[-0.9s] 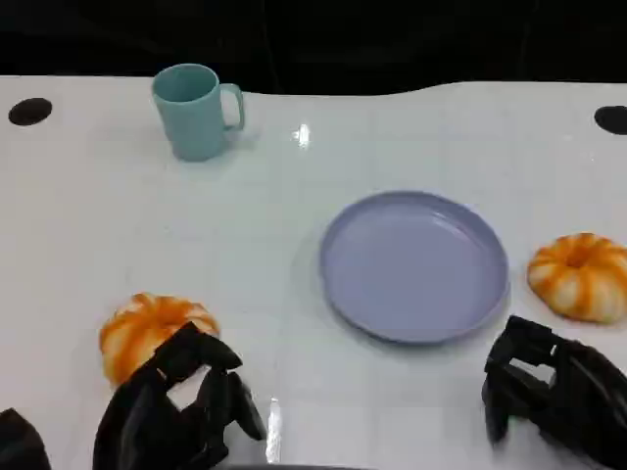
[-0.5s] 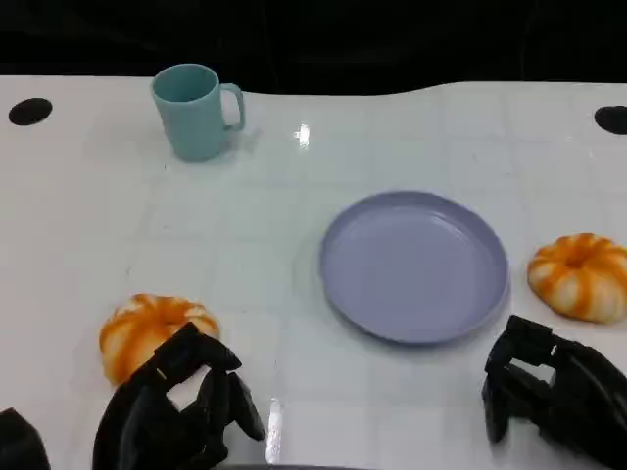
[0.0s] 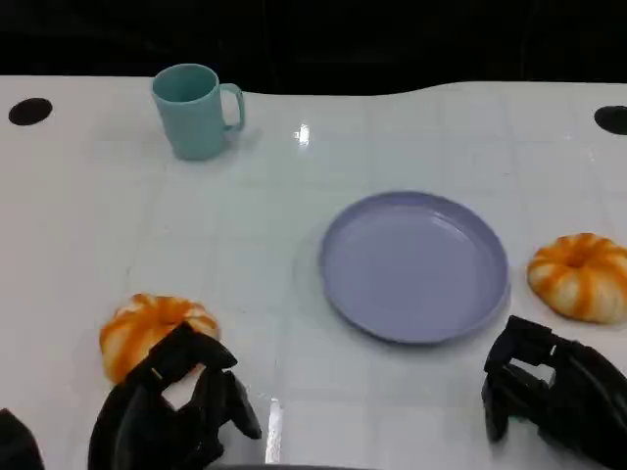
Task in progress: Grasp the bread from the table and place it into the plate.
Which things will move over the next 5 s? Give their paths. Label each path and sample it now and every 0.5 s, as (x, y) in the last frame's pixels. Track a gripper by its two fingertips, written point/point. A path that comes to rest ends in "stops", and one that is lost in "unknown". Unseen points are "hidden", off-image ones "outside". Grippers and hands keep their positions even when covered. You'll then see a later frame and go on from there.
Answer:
orange-striped round bread: (160, 343) (160, 343) (160, 343) (160, 343) (160, 343) (161, 342) (167, 334) (186, 302) (234, 257) (297, 222) (360, 219)
left gripper: (214, 369)/(235, 362) (195, 381)/(219, 334) (176, 393)/(202, 305) (157, 404)/(186, 277) (154, 398)/(186, 290) (152, 391)/(187, 301) (156, 375)/(193, 302) (182, 341)/(206, 281) (229, 297)/(249, 236) (290, 264)/(308, 202) (348, 258)/(372, 193)
right gripper: (493, 371)/(497, 438) (489, 371)/(492, 437) (485, 372)/(487, 437) (481, 372)/(482, 437) (481, 372)/(482, 437) (481, 372)/(482, 438) (482, 372)/(483, 437) (484, 371)/(484, 436) (491, 370)/(487, 436) stops

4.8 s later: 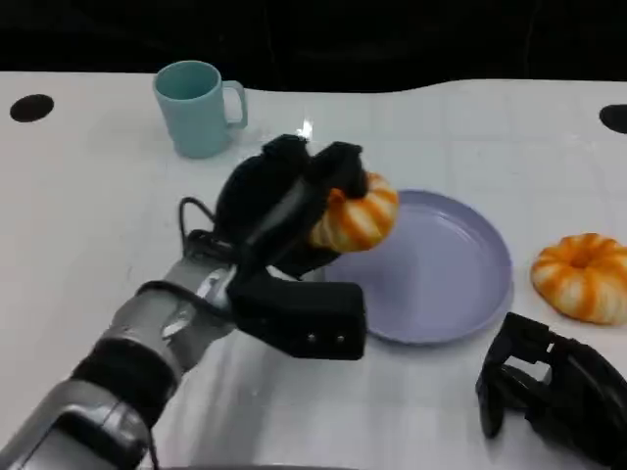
orange-striped round bread: (350, 211) (376, 230) (402, 249) (417, 260) stops
left gripper: (338, 254)/(360, 192) (362, 266)/(391, 194) (387, 278)/(423, 196) (399, 281)/(437, 190) (383, 286)/(413, 189) (352, 313)/(374, 223) (314, 337)/(336, 274) (277, 356)/(298, 321) (245, 372)/(265, 361) (238, 378)/(255, 372) (240, 380)/(259, 376)
right gripper: (499, 370)/(491, 435) (497, 372)/(489, 436) (496, 373)/(488, 437) (494, 371)/(487, 436) (493, 367)/(487, 434) (494, 368)/(488, 435) (492, 369)/(487, 436) (487, 372)/(485, 438) (484, 374)/(483, 440) (487, 377)/(486, 445) (491, 383)/(490, 453)

